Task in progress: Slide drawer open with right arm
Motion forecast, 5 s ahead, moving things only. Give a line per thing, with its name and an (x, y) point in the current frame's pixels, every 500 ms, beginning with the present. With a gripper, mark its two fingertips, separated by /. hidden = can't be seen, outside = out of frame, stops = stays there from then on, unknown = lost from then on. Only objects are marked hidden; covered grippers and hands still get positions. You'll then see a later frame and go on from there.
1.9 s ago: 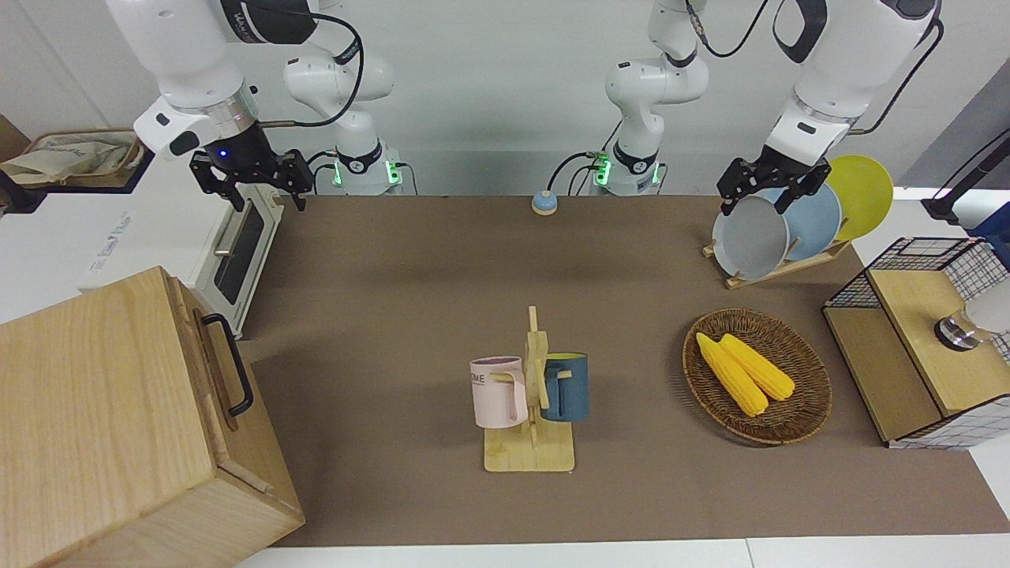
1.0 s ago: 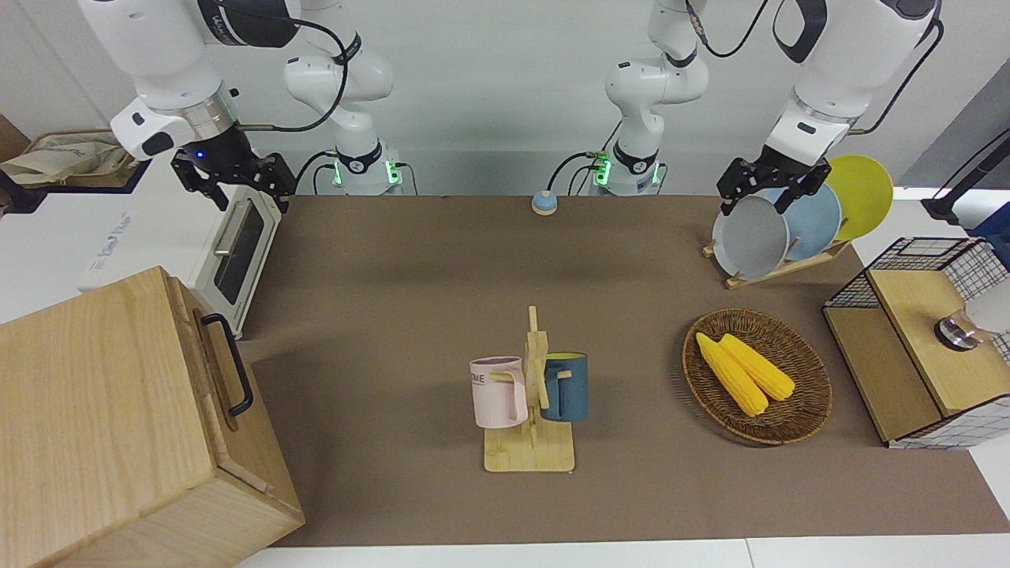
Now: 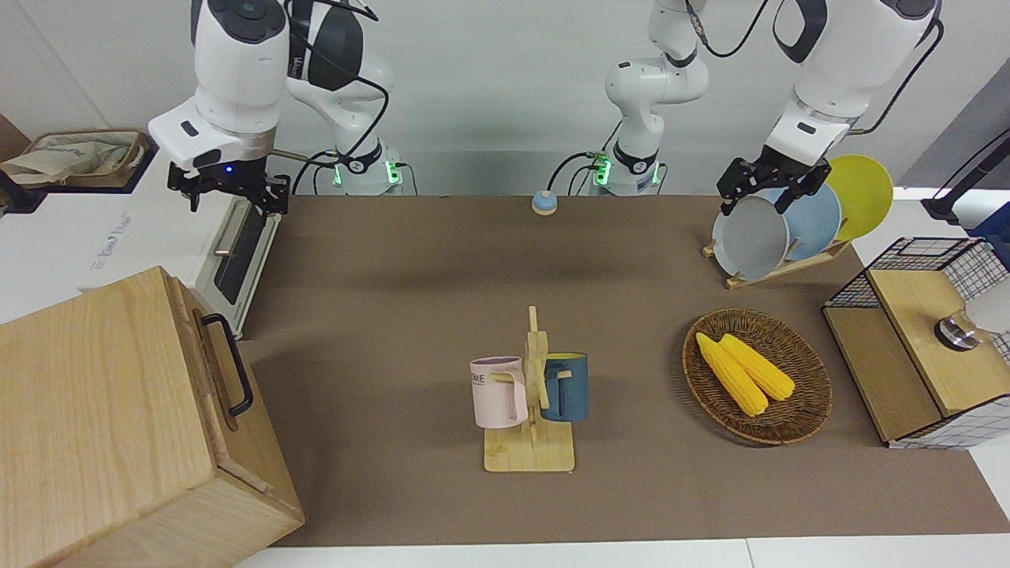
robot's right gripper: (199, 208)/(262, 222) (220, 213)/(279, 234) (212, 240)/(268, 262) (218, 269)/(264, 290) (223, 291)/(257, 314) (226, 309)/(253, 335) (238, 333)/(259, 355) (219, 347)/(245, 370) (217, 356)/(243, 380) (221, 369)/(236, 382) (225, 375)/(233, 382)

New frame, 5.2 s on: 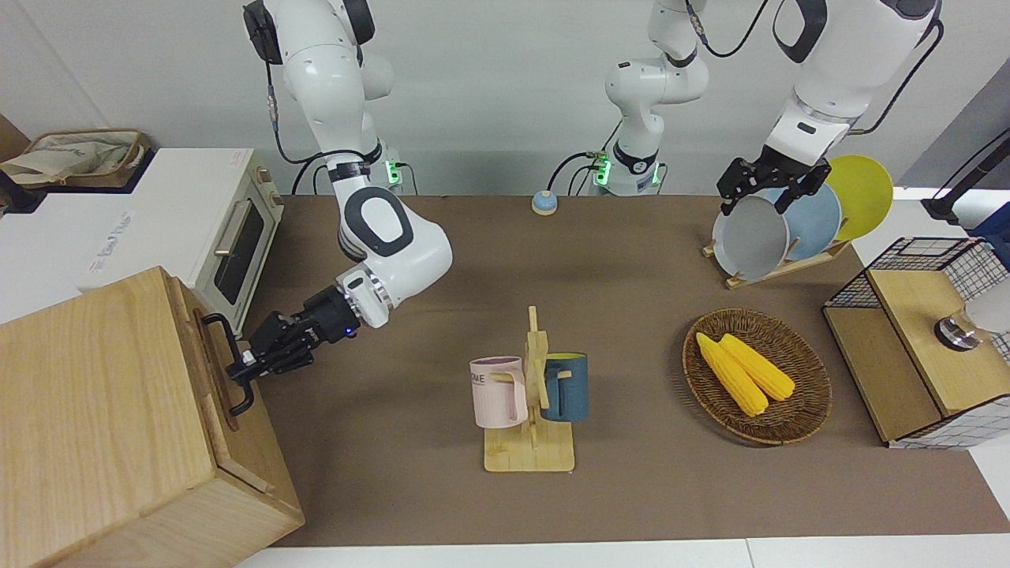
wooden drawer with black handle: (139, 413) (147, 410) (172, 399) (205, 384) (224, 375) (244, 366) (262, 357) (275, 351) (287, 346) (298, 341) (301, 339)
small green box: hidden hidden (181, 380) (214, 364) (235, 353) (256, 342) (276, 332) (289, 326) (303, 320) (316, 314) (320, 314)
robot's right gripper: (229, 377)/(234, 382) (236, 373)/(241, 378) (262, 360)/(266, 365) (302, 340)/(305, 345) (329, 326)/(332, 331) (359, 309)/(361, 314) (361, 305)/(363, 310) (364, 300)/(366, 306) (404, 282)/(406, 288) (404, 280)/(406, 288) (406, 255)/(413, 286)

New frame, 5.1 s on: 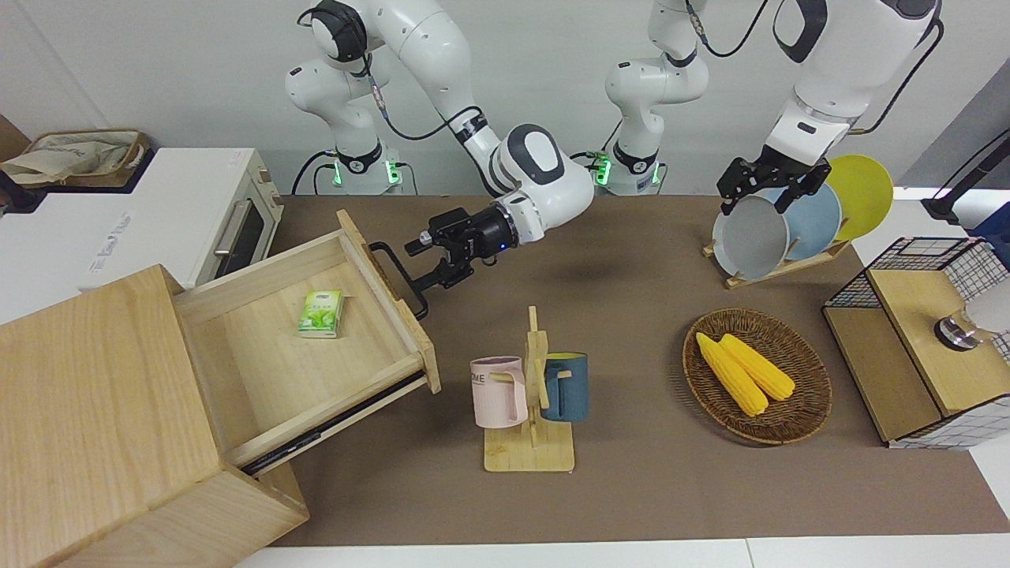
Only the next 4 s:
robot's right gripper: (408, 253)/(415, 286) (408, 250)/(421, 284) (420, 237)/(442, 268) (403, 212)/(439, 242) (349, 187)/(401, 211) (326, 187)/(384, 203) (284, 199)/(343, 207) (265, 217)/(321, 221) (261, 220)/(315, 220)

